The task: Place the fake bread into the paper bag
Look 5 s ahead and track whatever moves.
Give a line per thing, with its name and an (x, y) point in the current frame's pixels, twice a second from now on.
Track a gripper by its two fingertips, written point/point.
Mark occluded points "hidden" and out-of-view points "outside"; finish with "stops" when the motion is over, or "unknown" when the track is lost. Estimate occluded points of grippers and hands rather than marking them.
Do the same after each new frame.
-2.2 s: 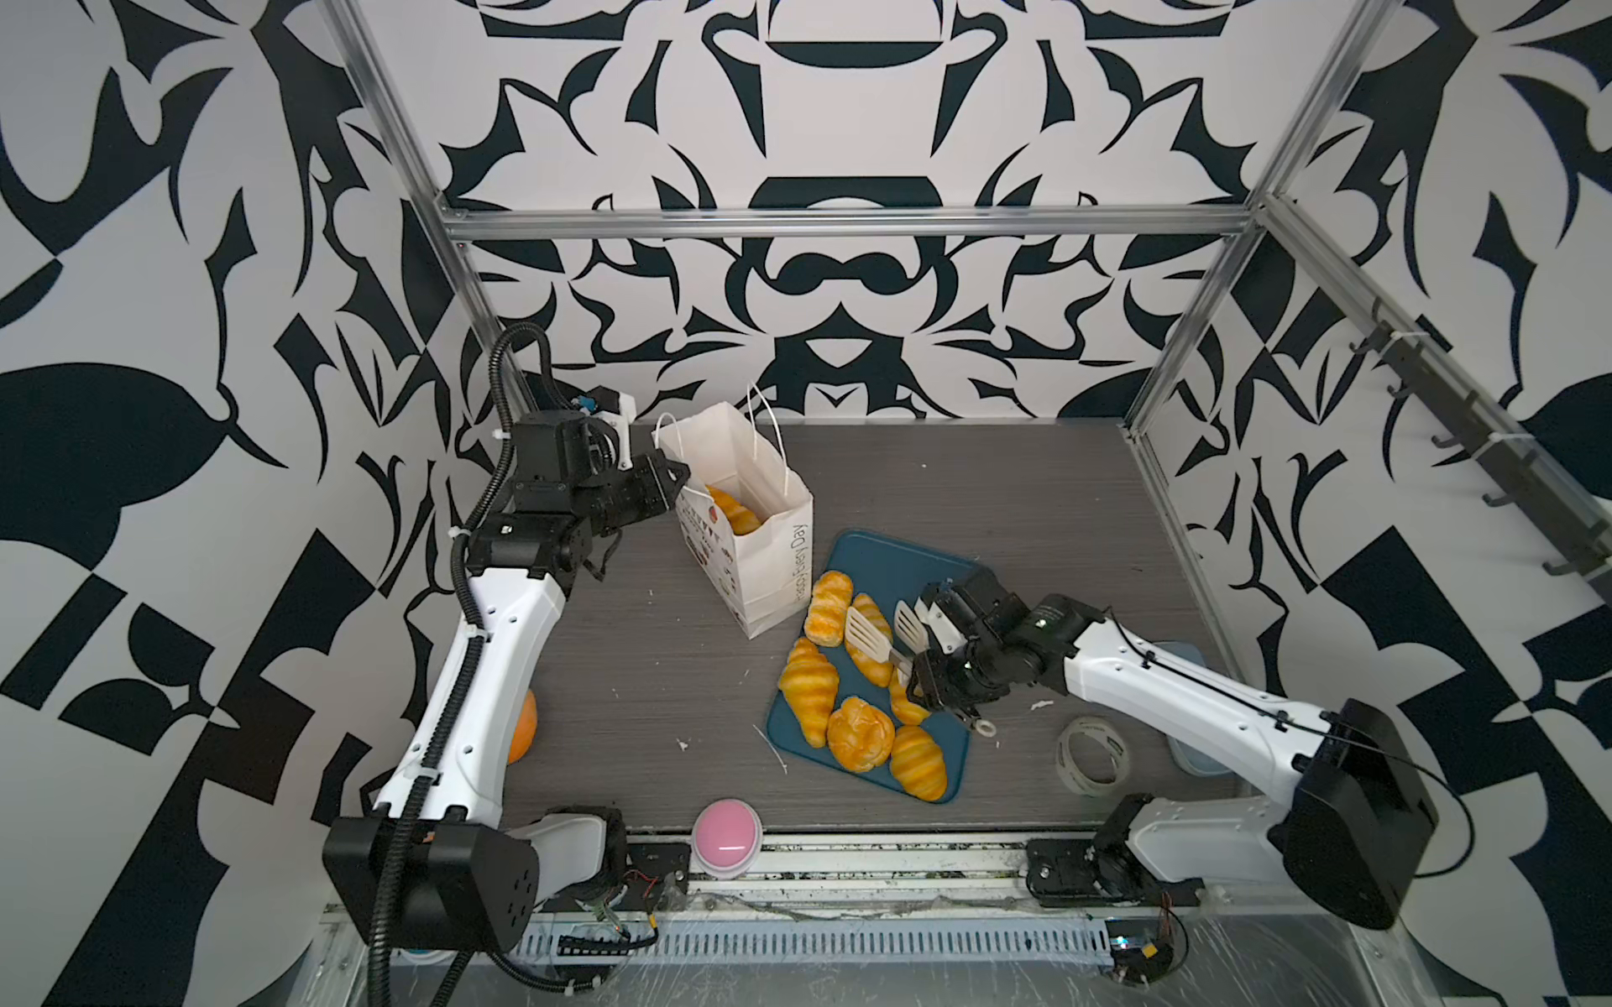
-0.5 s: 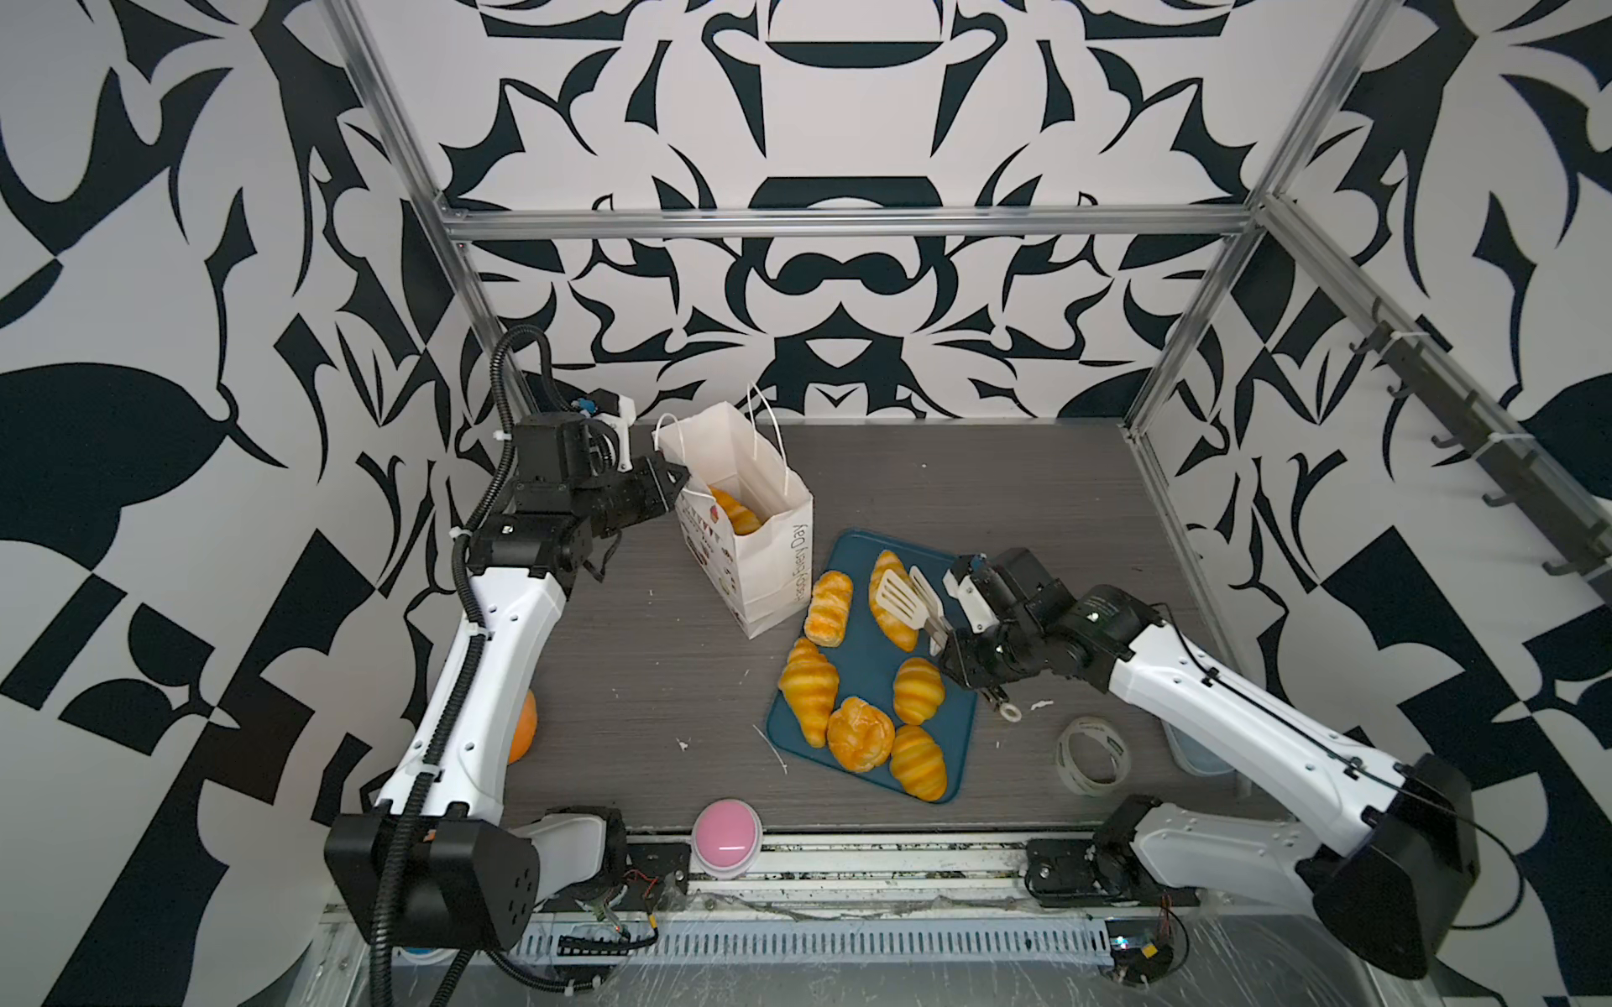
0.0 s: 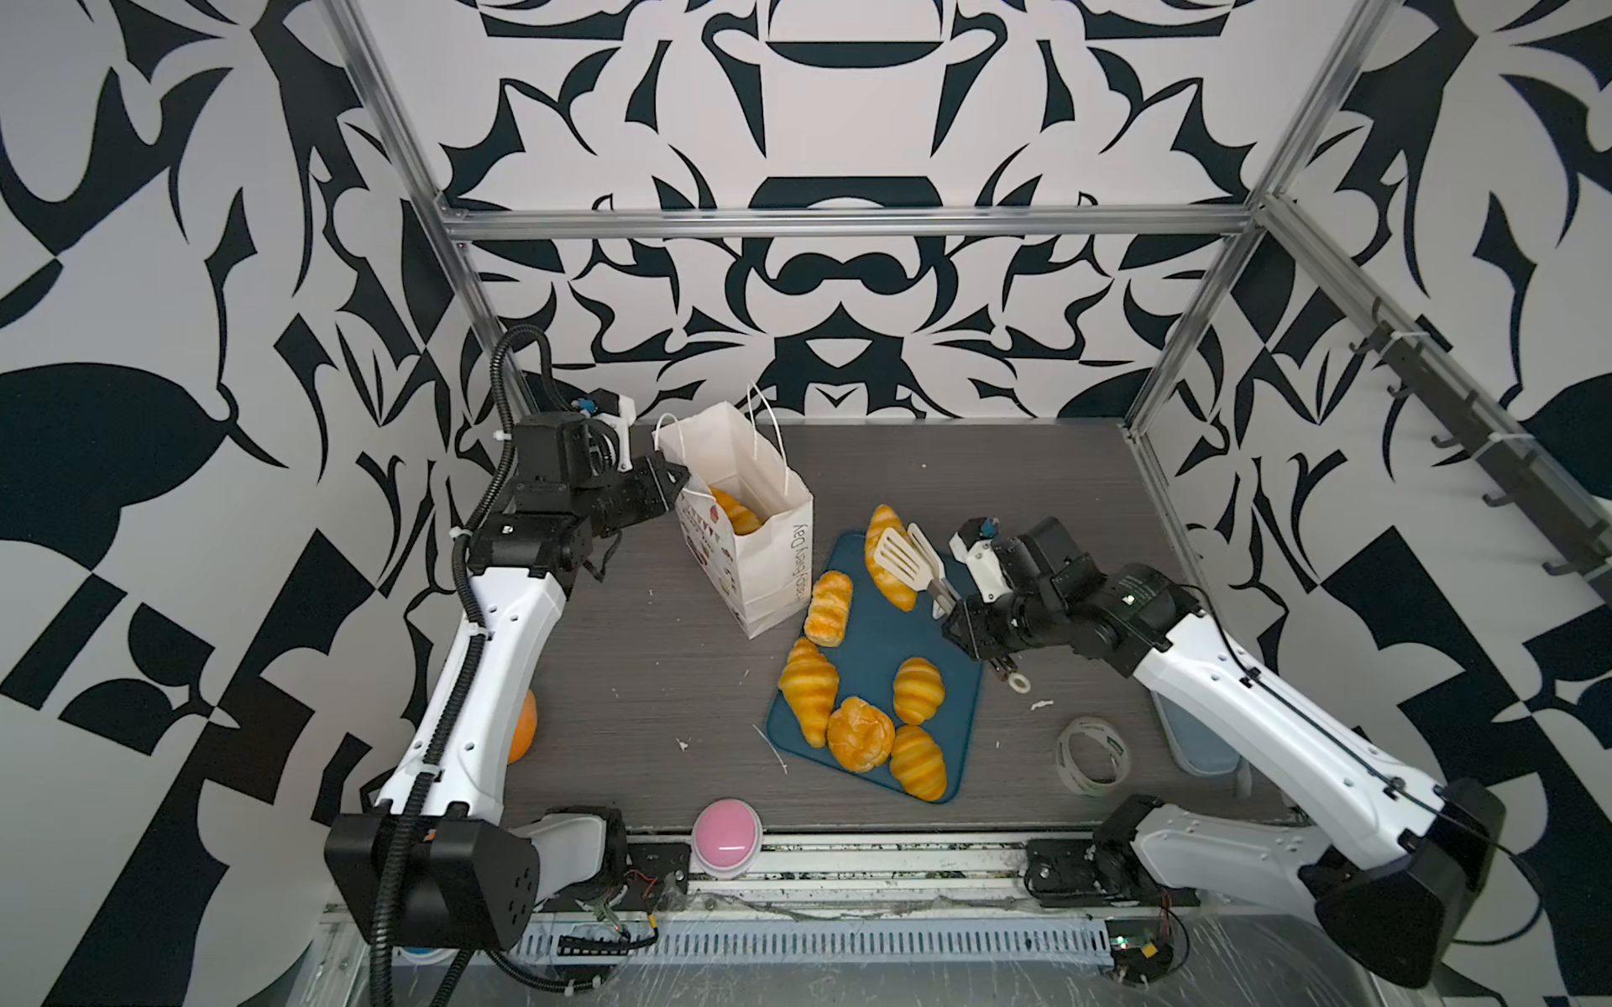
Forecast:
long bread loaf: (889, 556) (864, 511) (823, 491) (782, 471) (754, 461) (749, 458) (751, 458) (756, 463) (758, 466) hidden hidden
robot's right gripper: (944, 631)/(959, 628) (928, 595)/(941, 591) (908, 574)/(919, 570) (865, 554)/(875, 549) (830, 542)/(839, 538) (814, 535)/(824, 532) (813, 534)/(826, 530) (812, 539)/(830, 534) (810, 540)/(832, 533) (810, 540)/(832, 534) (821, 531)/(840, 524)

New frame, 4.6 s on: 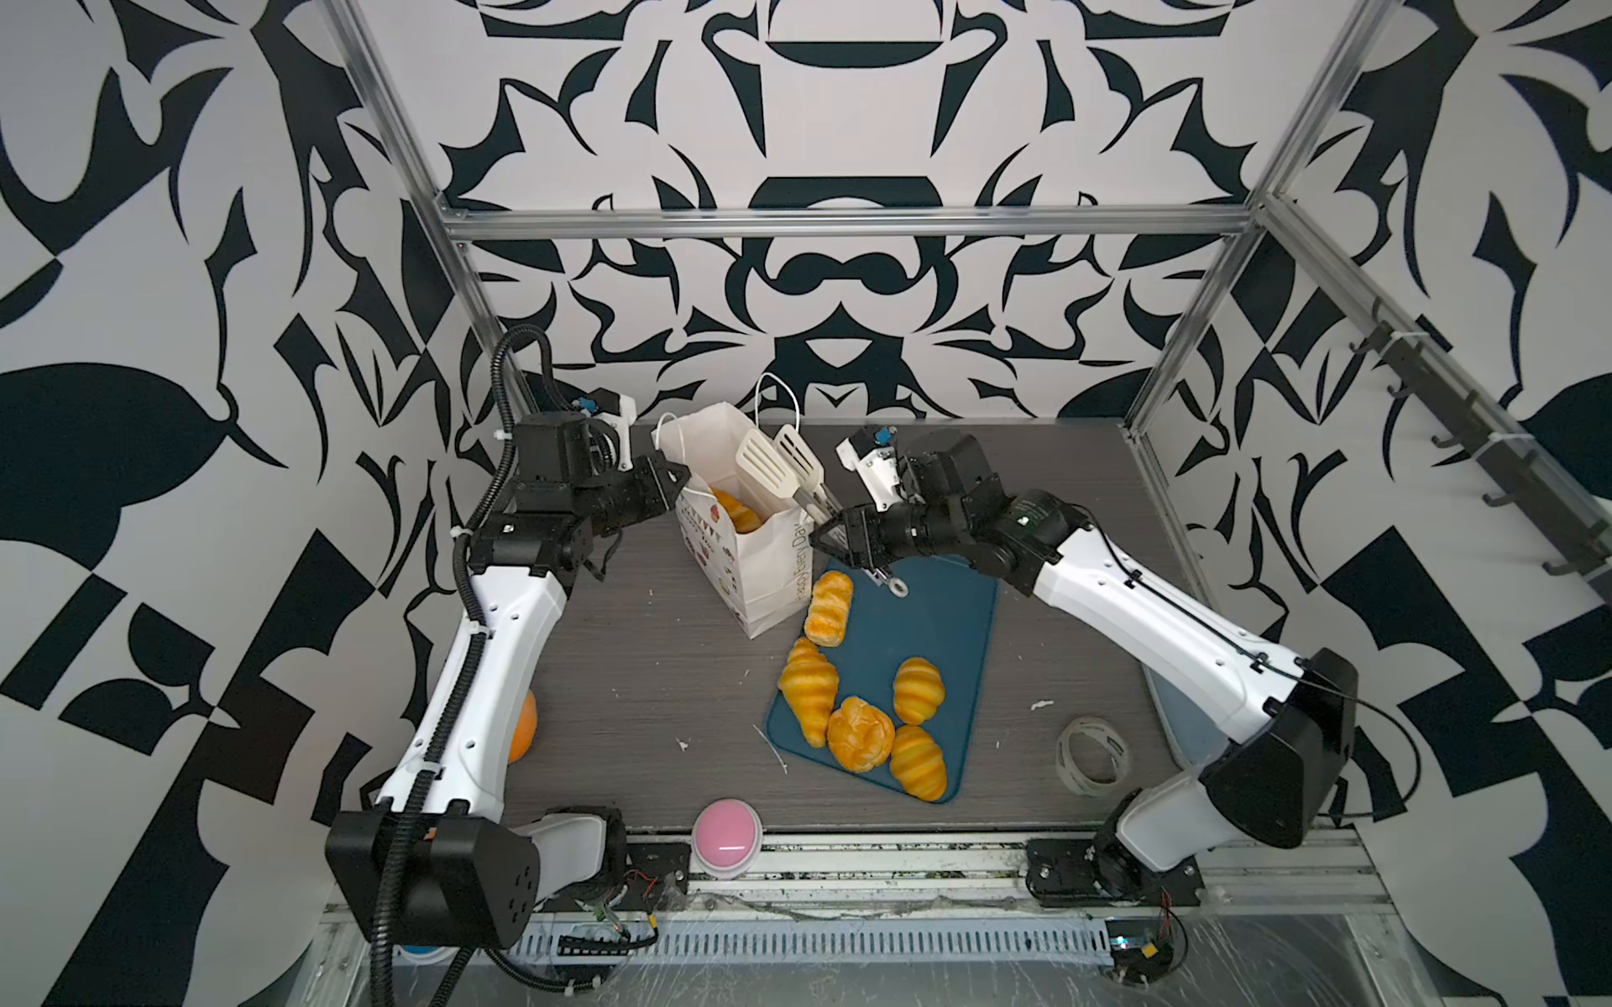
robot's right gripper: (810, 540)/(831, 533) (827, 527)/(846, 520) (876, 511)/(896, 506) (900, 544)/(922, 547) (899, 592)/(920, 598) (887, 622)/(910, 628) (869, 638)/(892, 644) (864, 645)/(889, 651) (856, 643)/(881, 648) stops

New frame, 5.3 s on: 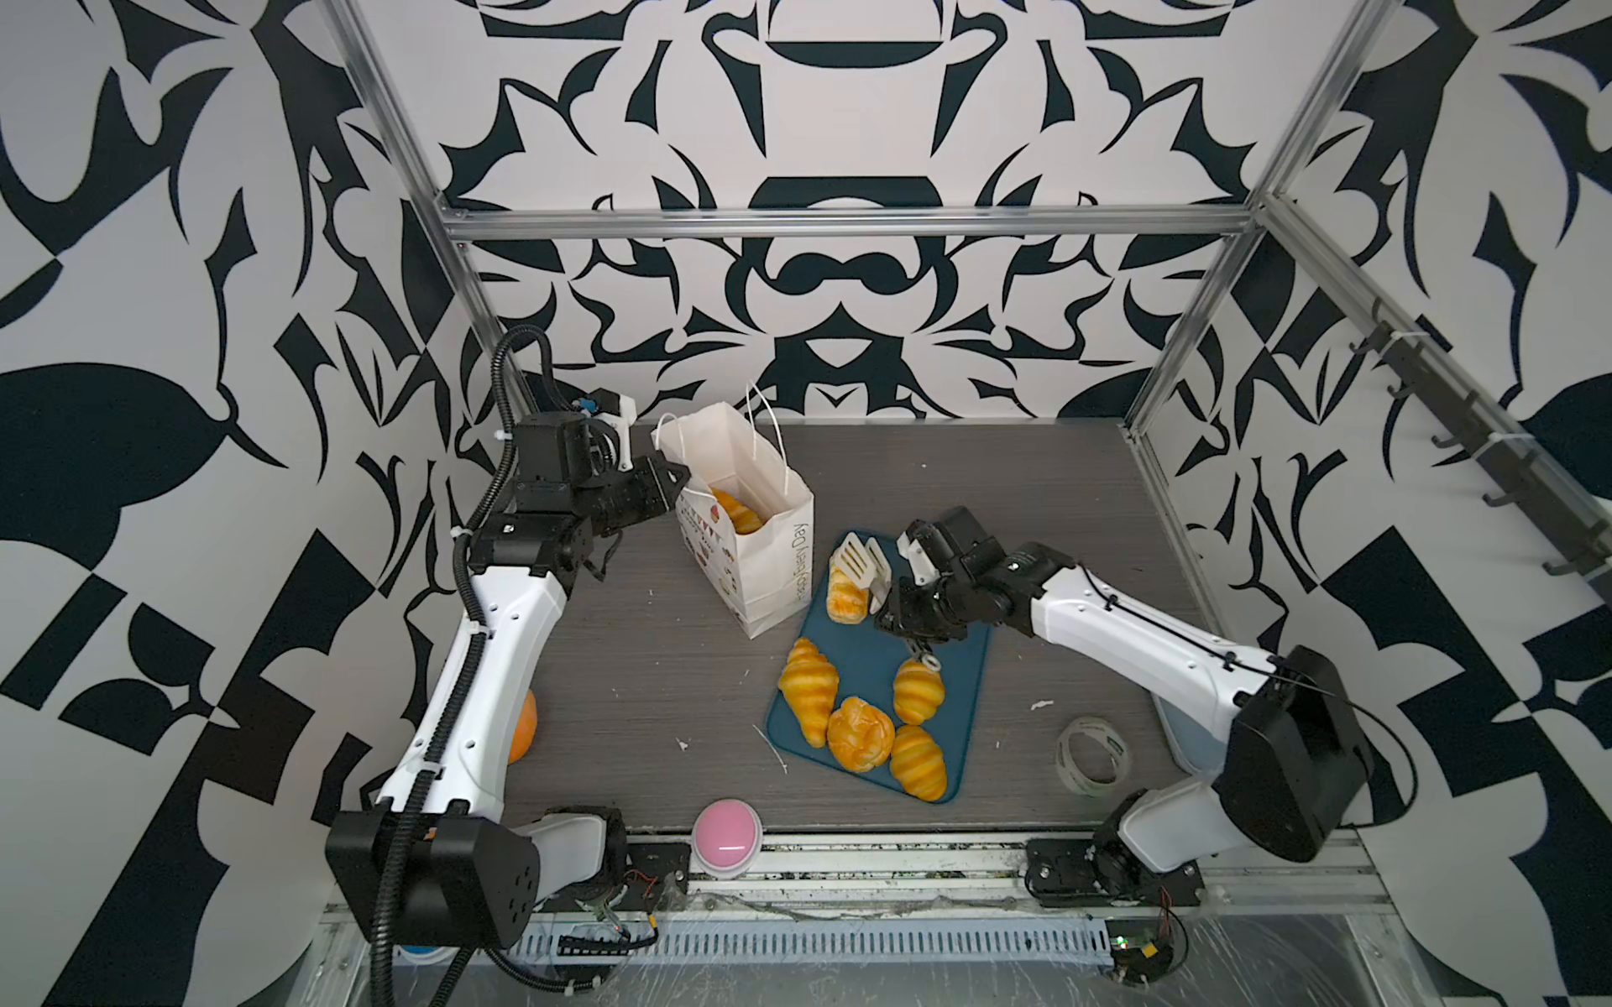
rectangular ridged bread: (849, 584) (882, 554) (861, 506) (833, 482) (793, 467) (746, 464) (747, 461) (752, 471) (752, 477) (746, 494) (738, 501)
robot's right gripper: (877, 622)/(894, 625) (911, 599)/(928, 602) (907, 567)/(922, 567) (897, 549)/(910, 548) (854, 538)/(866, 534) (807, 525)/(820, 521) stops

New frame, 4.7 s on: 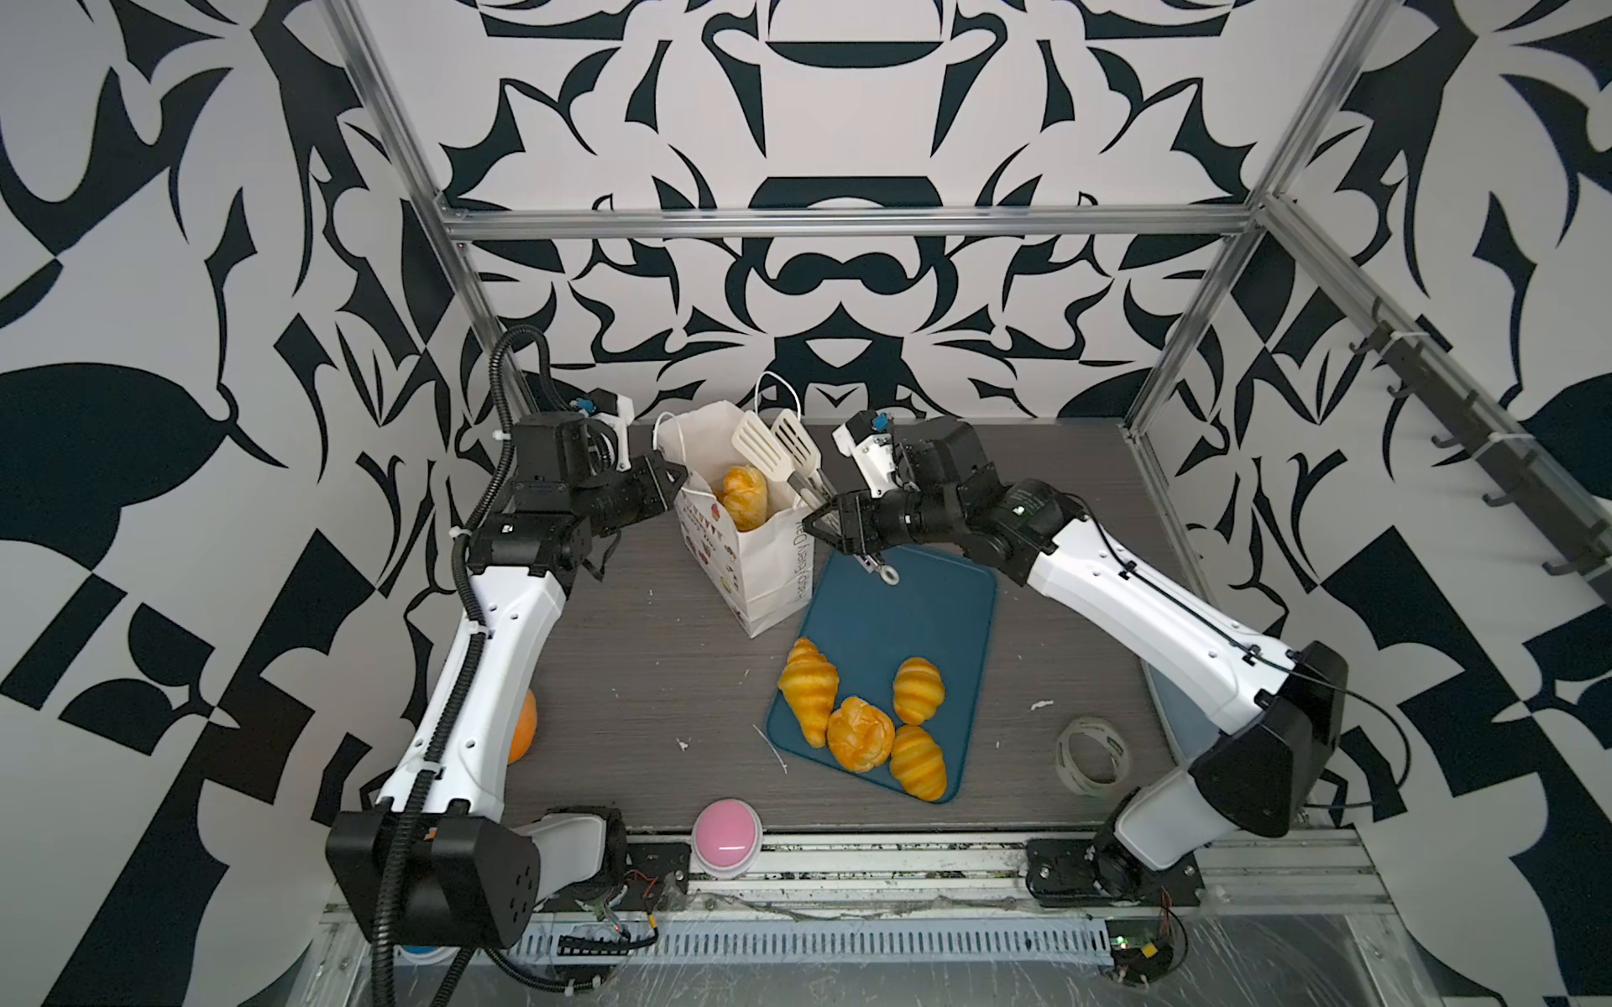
robot's right gripper: (804, 525)/(826, 520) (806, 525)/(827, 518) (854, 556)/(876, 547) (901, 609)/(925, 601) (933, 667)/(961, 660) (952, 698)/(983, 691) (960, 724)/(993, 717) (959, 738)/(992, 732) (959, 751)/(992, 745) (963, 752)/(988, 747) (958, 726)/(981, 722)

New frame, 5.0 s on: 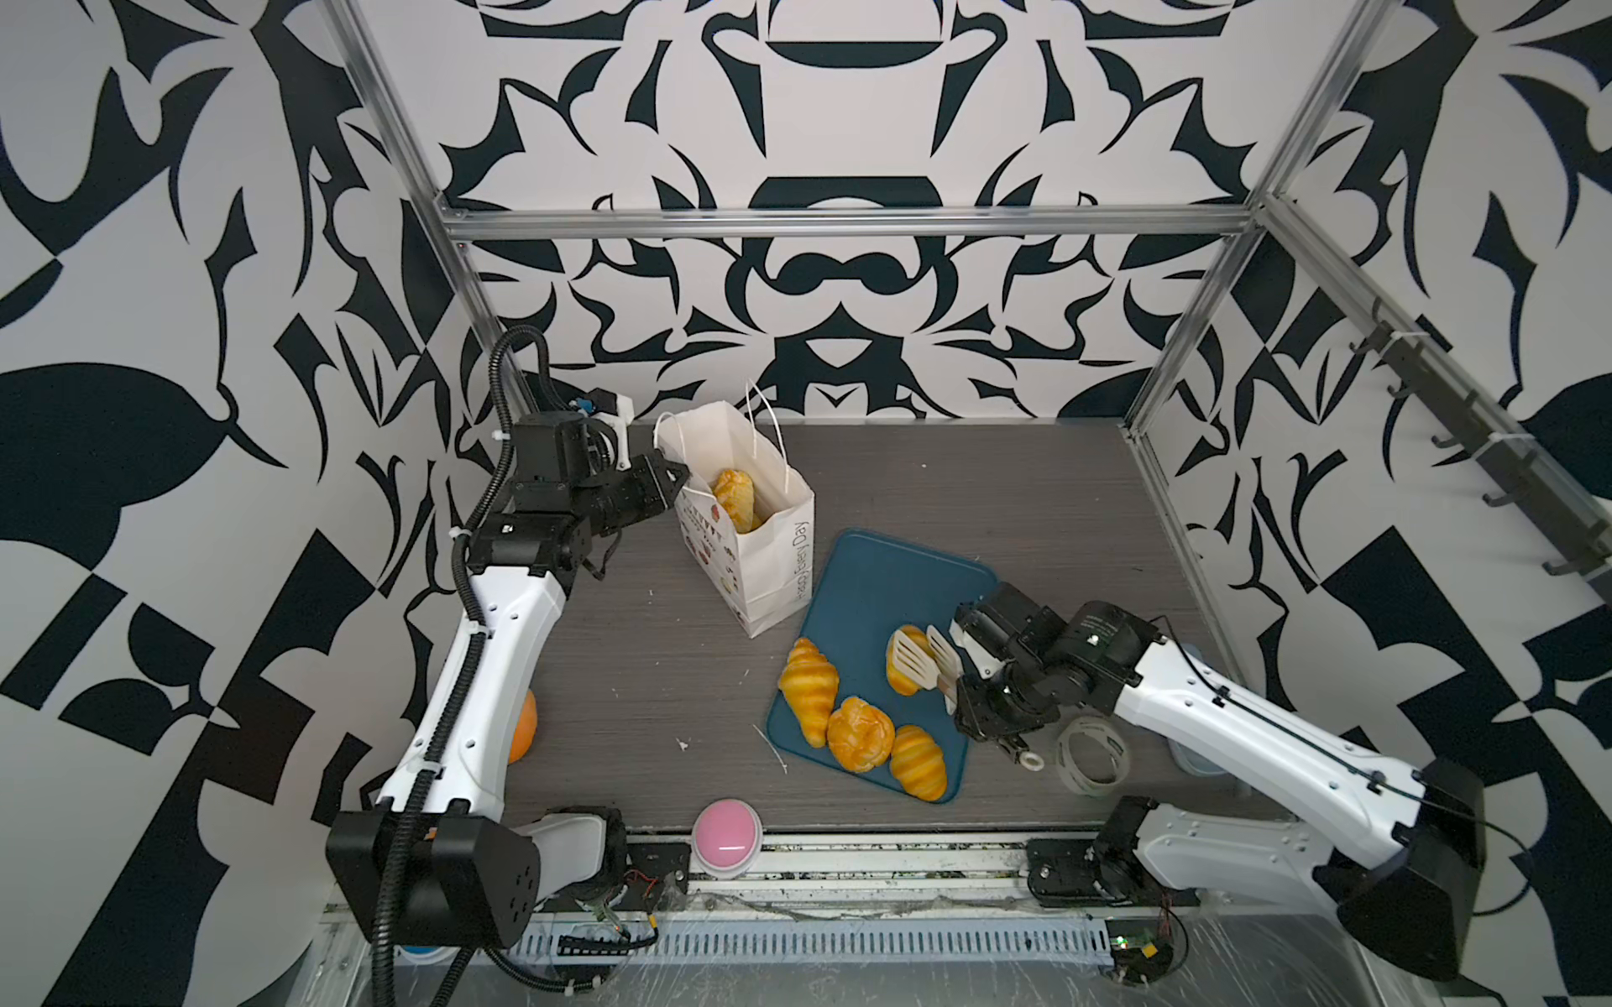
small oval striped bun: (909, 660) (879, 604) (844, 544) (805, 515) (766, 486) (745, 470) (747, 477) (741, 498) stops
robot's right gripper: (958, 726)/(981, 722) (925, 681)/(947, 678) (894, 633)/(914, 630) (870, 601)/(887, 596) (825, 568)/(841, 564) (801, 558)/(819, 554) (808, 561)/(828, 556) (807, 561)/(830, 556) (808, 562)/(831, 556) (834, 554)/(857, 547) (878, 575)/(903, 567)

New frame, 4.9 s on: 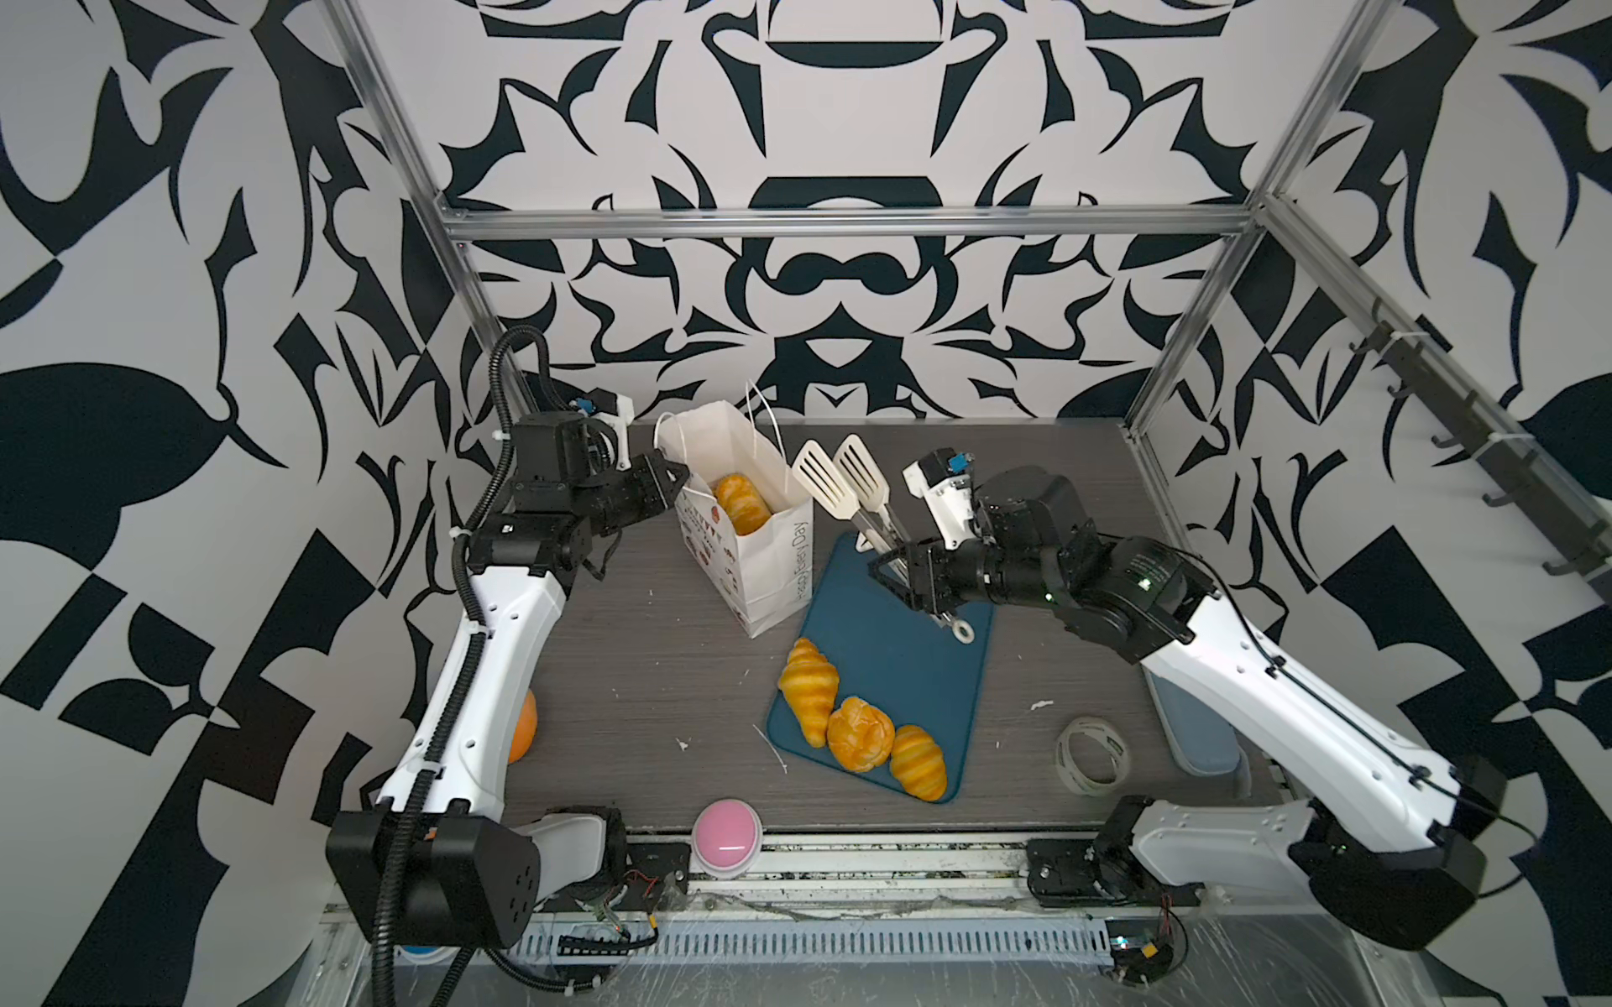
croissant: (809, 690) (809, 690) (809, 690) (809, 690) (809, 690) (809, 690) (810, 688) (811, 677) (827, 621) (873, 567) (854, 537)
robot's right gripper: (870, 568)/(894, 560) (896, 618)/(921, 611) (885, 669)/(913, 661) (864, 713)/(893, 700) (863, 732)/(894, 718) (859, 747)/(889, 731) (863, 753)/(890, 737) (868, 735)/(890, 723) (882, 690)/(904, 682) (917, 648)/(940, 645) (906, 626)/(926, 622)

